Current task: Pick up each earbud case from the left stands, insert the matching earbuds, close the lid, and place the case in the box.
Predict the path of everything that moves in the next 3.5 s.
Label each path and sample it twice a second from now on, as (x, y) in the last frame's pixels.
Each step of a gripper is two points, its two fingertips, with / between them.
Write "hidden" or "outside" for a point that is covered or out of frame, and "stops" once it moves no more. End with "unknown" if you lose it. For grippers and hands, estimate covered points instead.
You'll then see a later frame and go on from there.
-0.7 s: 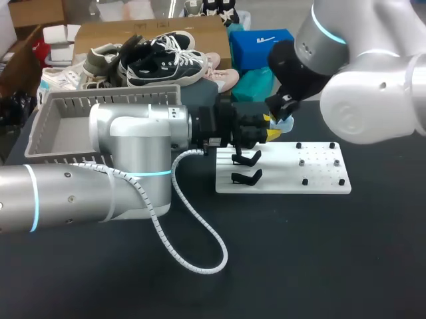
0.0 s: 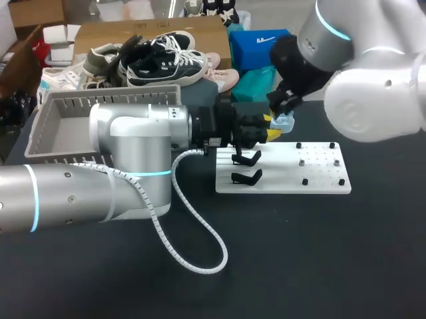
light blue earbud case: (282, 122) (282, 121) (282, 121) (282, 123) (277, 119) (243, 108) (189, 99) (159, 108)
robot's left gripper: (277, 123)/(279, 131) (277, 123)/(279, 131) (277, 123)/(279, 131) (277, 123)/(280, 132) (277, 123)/(279, 131) (240, 102)/(243, 112) (182, 99)/(186, 109) (146, 107)/(151, 115)
robot's right gripper: (275, 116)/(284, 112) (287, 95)/(297, 91) (284, 102)/(293, 100) (283, 106)/(292, 104) (292, 108)/(302, 106) (320, 116)/(331, 116) (316, 120)/(326, 121) (316, 127)/(325, 127)

